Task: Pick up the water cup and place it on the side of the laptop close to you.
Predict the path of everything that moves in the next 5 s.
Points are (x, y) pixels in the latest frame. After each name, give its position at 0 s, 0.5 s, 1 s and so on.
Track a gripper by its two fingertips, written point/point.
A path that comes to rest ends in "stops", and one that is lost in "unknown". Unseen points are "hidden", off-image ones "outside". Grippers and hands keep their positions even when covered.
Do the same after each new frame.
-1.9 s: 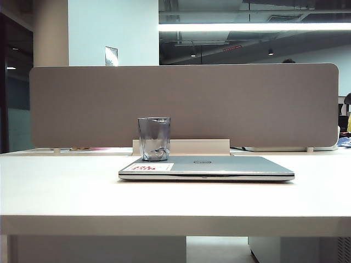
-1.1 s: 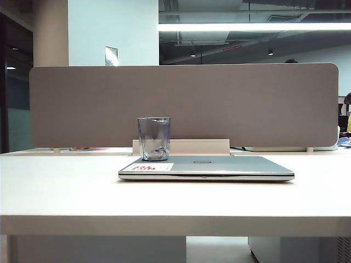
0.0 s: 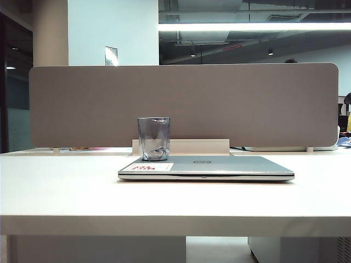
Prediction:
clear faceted cup with handle: (154, 139) (154, 139) (154, 139) (154, 139) (154, 139) (154, 139) (154, 139) (149, 138) (144, 138) stops
robot's right gripper: outside (343, 40)/(344, 40) (279, 71)/(279, 71) (237, 88)/(237, 88) (209, 109)/(210, 109) (194, 118)/(197, 119) (183, 128)/(189, 130) (160, 132)/(167, 133) (156, 139)/(162, 139) (155, 142)/(161, 142) (156, 136)/(161, 136)

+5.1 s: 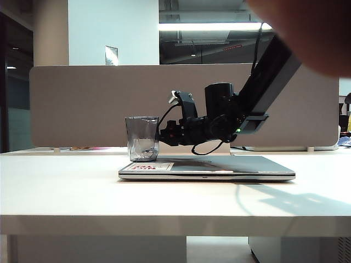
robot's left gripper: outside outside outside outside outside outside outside outside outside (41, 80)/(41, 80) (92, 101)/(92, 101)
robot's right gripper: (156, 136)/(161, 136) (154, 136)/(158, 135) (156, 133)/(158, 133) (157, 133)/(158, 133) (163, 134)/(165, 134) (166, 131)/(169, 131) (179, 109)/(179, 109) (181, 97)/(181, 97) (179, 78)/(180, 78) (183, 84)/(183, 84) (183, 83)/(183, 83)

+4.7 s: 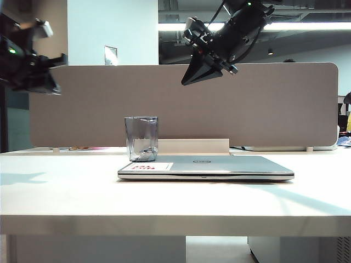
clear faceted cup with handle: (142, 139) (142, 139) (142, 139) (154, 139) (165, 139) (165, 139) (165, 139) (165, 139) (165, 139) (165, 139) (160, 139)
robot's left gripper: (62, 92)/(62, 92) (105, 109)/(105, 109) (127, 133)/(127, 133) (144, 136)/(144, 136) (138, 144)/(138, 144) (144, 123)/(144, 123) (147, 126)/(147, 126) (127, 119)/(127, 119) (147, 96)/(147, 96) (140, 111)/(140, 111) (136, 118)/(136, 118)
robot's right gripper: (183, 83)/(183, 84) (182, 81)/(183, 81) (181, 78)/(182, 78) (184, 79)/(184, 79) (186, 80)/(186, 80) (191, 82)/(191, 82) (192, 83)/(192, 84) (203, 108)/(203, 108) (205, 132)/(205, 132) (188, 135)/(188, 135) (184, 141)/(185, 141)

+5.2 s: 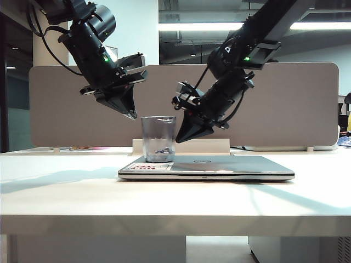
clear faceted cup with handle: (159, 139) (156, 139) (156, 139) (156, 139) (155, 139) (152, 136) (150, 134) (155, 123) (165, 103) (196, 58) (226, 40)
robot's left gripper: (136, 118)/(136, 118) (132, 119)/(132, 119) (121, 119)/(121, 119) (118, 96)/(118, 96) (115, 82)/(115, 82) (114, 83)/(114, 83) (112, 86)/(112, 86) (110, 80)/(110, 80) (106, 58)/(106, 58) (105, 57)/(105, 57) (102, 49)/(102, 49)
robot's right gripper: (177, 141)/(178, 141) (179, 145)/(179, 145) (179, 133)/(186, 135) (170, 133)/(178, 136) (166, 133)/(173, 136) (167, 135)/(170, 136) (167, 132)/(168, 132) (168, 129)/(169, 129) (180, 101)/(181, 101) (211, 51)/(212, 52) (248, 34)/(249, 34)

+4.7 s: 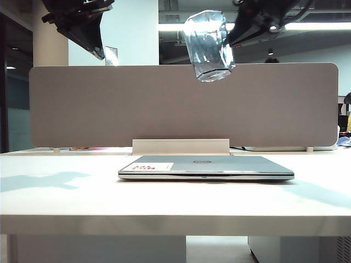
clear faceted cup with handle: (209, 45) (234, 38) (231, 77) (232, 114) (232, 142) (225, 156) (223, 158) (222, 160) (219, 161) stops
robot's left gripper: (103, 58)/(103, 58) (100, 45)/(100, 45) (91, 28)/(91, 28) (89, 23)/(89, 23) stops
robot's right gripper: (226, 45)/(227, 45) (258, 33)/(259, 33) (256, 71)/(257, 71) (271, 99)/(273, 99) (260, 129)/(262, 129) (253, 142)/(254, 142) (253, 142)/(254, 143) (250, 141)/(255, 142) (247, 146)/(252, 146) (253, 143)/(257, 144) (263, 128)/(264, 128)

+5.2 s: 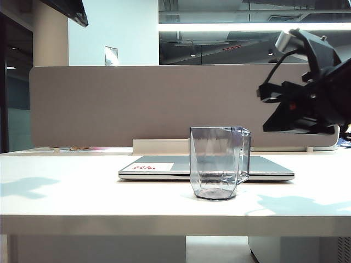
robot's left gripper: (87, 24)/(87, 24) (86, 24)/(86, 24) (86, 24)/(86, 24) (81, 16)/(81, 16) (54, 3)/(54, 3) (27, 36)/(27, 36) (5, 61)/(5, 61) outside outside outside outside
robot's right gripper: (267, 127)/(267, 127) (324, 87)/(324, 87) outside outside outside stops

